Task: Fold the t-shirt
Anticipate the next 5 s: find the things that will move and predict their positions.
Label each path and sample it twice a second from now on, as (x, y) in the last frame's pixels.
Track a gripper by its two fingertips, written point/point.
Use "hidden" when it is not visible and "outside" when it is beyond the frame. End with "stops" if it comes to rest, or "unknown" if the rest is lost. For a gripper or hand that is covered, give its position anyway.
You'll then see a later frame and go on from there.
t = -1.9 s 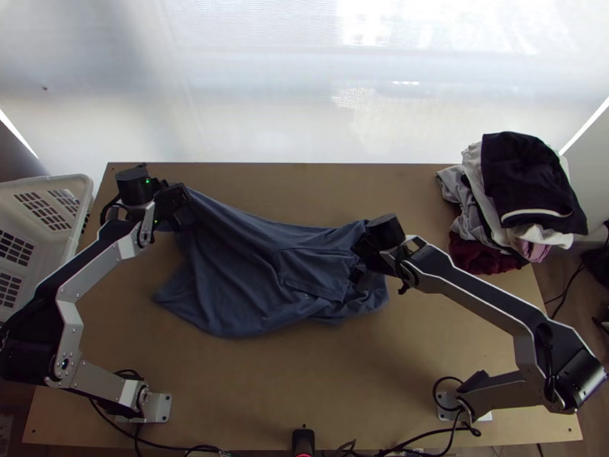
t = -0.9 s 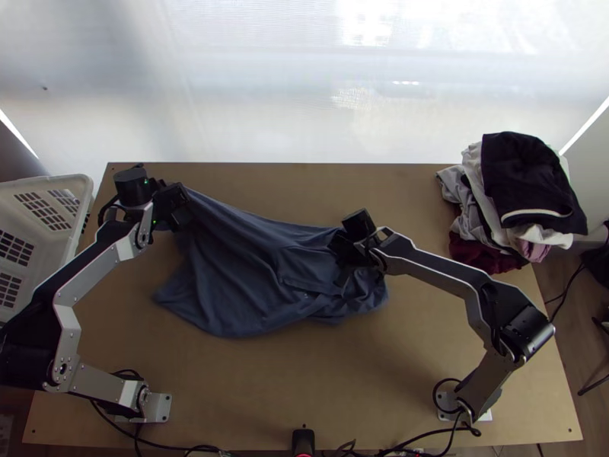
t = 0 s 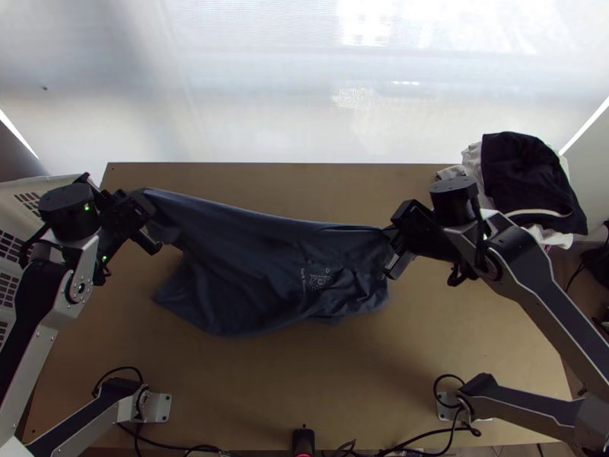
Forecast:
blue t-shirt: (267, 266) (273, 287) (279, 308) (294, 326) (308, 324) (306, 324) (301, 329) (286, 337) (284, 361) (294, 350) (309, 305)
robot's left gripper: (146, 189)/(146, 189) (115, 241)/(115, 241) (123, 277)/(123, 277) (169, 300)/(169, 300) (186, 265)/(186, 265) (159, 252)/(159, 252) (103, 276)/(103, 276) (53, 291)/(53, 291) (13, 329)/(13, 329) (84, 304)/(84, 304) (158, 252)/(158, 252)
robot's right gripper: (379, 233)/(379, 233) (420, 246)/(420, 246) (427, 298)/(427, 298) (424, 324)/(424, 323) (440, 302)/(440, 302) (461, 281)/(461, 280) (498, 296)/(498, 295) (526, 295)/(526, 294) (542, 316)/(542, 316) (512, 289)/(513, 289) (469, 218)/(469, 218)

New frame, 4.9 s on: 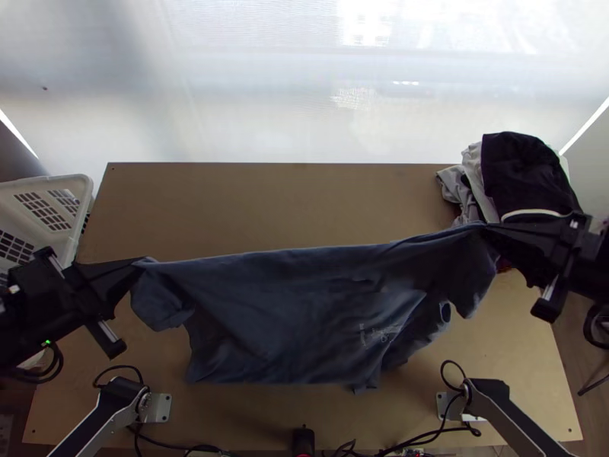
blue t-shirt: (310, 309) (303, 288) (298, 266) (300, 251) (304, 246) (306, 246) (305, 251) (304, 252) (304, 251) (304, 252) (304, 259)
robot's left gripper: (149, 260)/(149, 260) (178, 226)/(178, 226) (176, 191)/(176, 191) (193, 171)/(193, 171) (209, 170)/(209, 170) (221, 175)/(221, 175) (224, 179)/(224, 179) (232, 171)/(232, 171) (231, 168)/(231, 168) (234, 171)/(234, 171) (237, 194)/(237, 194)
robot's right gripper: (476, 228)/(476, 227) (446, 197)/(446, 197) (427, 178)/(427, 177) (420, 156)/(420, 156) (417, 153)/(417, 153) (410, 158)/(410, 158) (400, 168)/(400, 168) (391, 165)/(391, 165) (389, 168)/(390, 168) (394, 177)/(394, 177) (404, 188)/(404, 188)

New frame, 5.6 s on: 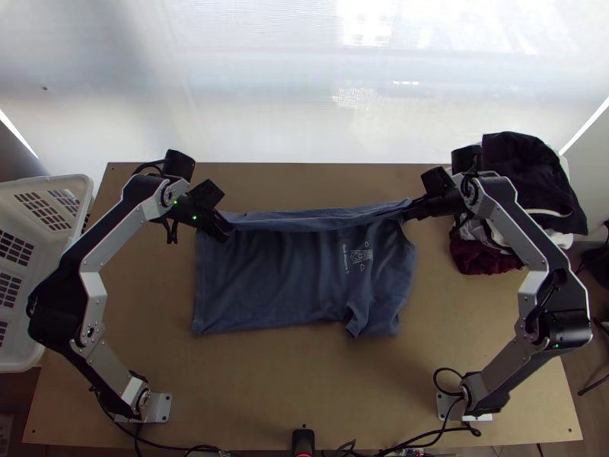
robot's left gripper: (231, 230)/(231, 230) (240, 255)/(240, 255) (233, 262)/(236, 266) (208, 253)/(221, 273) (192, 239)/(208, 266) (211, 271)/(225, 305) (215, 304)/(222, 338) (211, 314)/(212, 345) (204, 304)/(206, 335) (207, 301)/(208, 331) (208, 304)/(209, 322)
robot's right gripper: (405, 210)/(405, 210) (407, 236)/(407, 236) (406, 248)/(406, 248) (395, 257)/(412, 250) (399, 264)/(423, 251) (395, 320)/(415, 292) (394, 335)/(411, 304) (390, 338)/(406, 306) (385, 340)/(398, 307) (374, 335)/(387, 303) (371, 323)/(381, 301)

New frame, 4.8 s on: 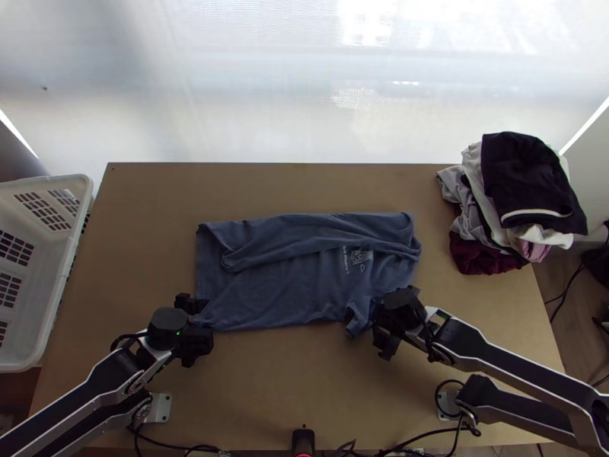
blue t-shirt: (305, 272) (305, 270) (307, 272) (308, 268) (308, 257) (308, 251) stops
robot's left gripper: (208, 301)/(209, 328) (210, 309)/(210, 312) (206, 306)/(206, 306) (200, 291)/(200, 291) (195, 254)/(195, 254) (207, 241)/(207, 241) (201, 236)/(201, 236) (207, 238)/(207, 238) (197, 230)/(213, 245) (166, 214)/(186, 230) (170, 210)/(189, 224)
robot's right gripper: (372, 328)/(384, 300) (372, 311)/(374, 307) (377, 320)/(377, 319) (394, 313)/(394, 312) (404, 281)/(405, 280) (397, 257)/(398, 257) (400, 241)/(401, 241) (394, 242)/(395, 241) (385, 251)/(404, 243) (400, 243)/(422, 235) (406, 228)/(416, 225)

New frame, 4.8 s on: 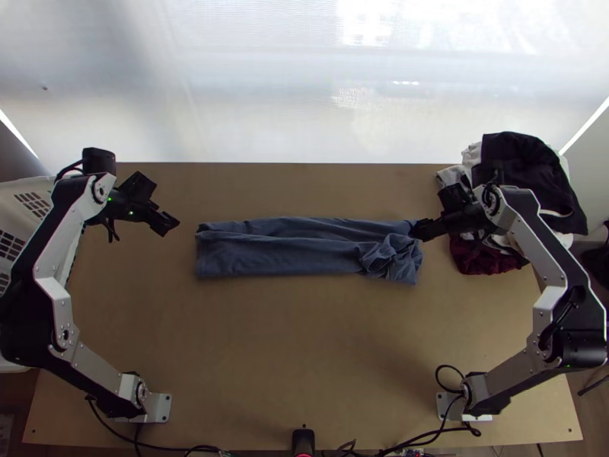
blue t-shirt: (308, 248) (308, 248) (308, 248) (308, 248) (308, 248) (308, 248) (308, 248) (308, 248) (306, 249) (302, 253) (298, 258)
robot's left gripper: (157, 208)/(178, 225) (198, 226)/(203, 231) (207, 245)/(209, 247) (211, 247)/(231, 271) (220, 247)/(236, 275) (224, 253)/(236, 282) (226, 252)/(236, 280) (228, 253)/(235, 273) (228, 262)/(228, 263) (219, 270)/(220, 271) (211, 279)/(211, 280)
robot's right gripper: (406, 234)/(428, 227) (389, 234)/(389, 233) (365, 237)/(365, 237) (366, 241)/(366, 241) (375, 236)/(375, 236) (370, 230)/(370, 230) (368, 234)/(368, 234) (369, 239)/(369, 239) (368, 244)/(368, 244) (366, 251)/(366, 251) (364, 256)/(364, 256)

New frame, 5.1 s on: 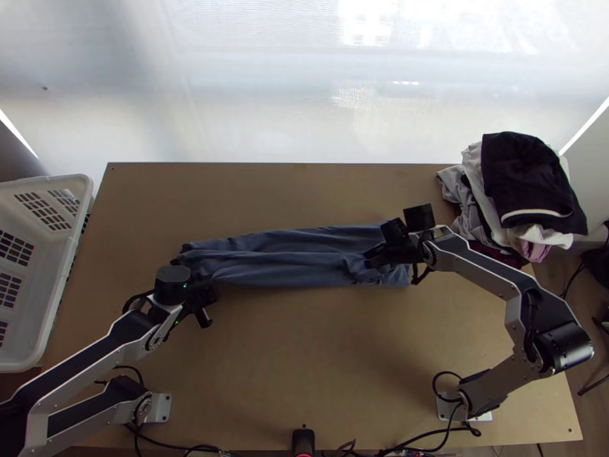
blue t-shirt: (297, 259) (316, 258) (333, 256) (349, 254) (356, 255) (362, 256) (367, 256) stops
robot's left gripper: (211, 278)/(212, 279) (246, 262)/(246, 263) (290, 249)/(290, 250) (338, 251)/(338, 251) (382, 257)/(382, 258) (413, 247)/(401, 268) (417, 215)/(413, 249) (391, 230)/(391, 263) (389, 230)/(388, 261) (387, 228)/(386, 258) (378, 233)/(377, 265)
robot's right gripper: (363, 256)/(363, 256) (360, 247)/(360, 247) (364, 252)/(364, 252) (396, 243)/(396, 243) (424, 248)/(424, 248) (437, 252)/(437, 252) (435, 252)/(435, 252) (430, 251)/(430, 251) (427, 253)/(427, 253) (410, 259)/(410, 259) (411, 257)/(411, 257)

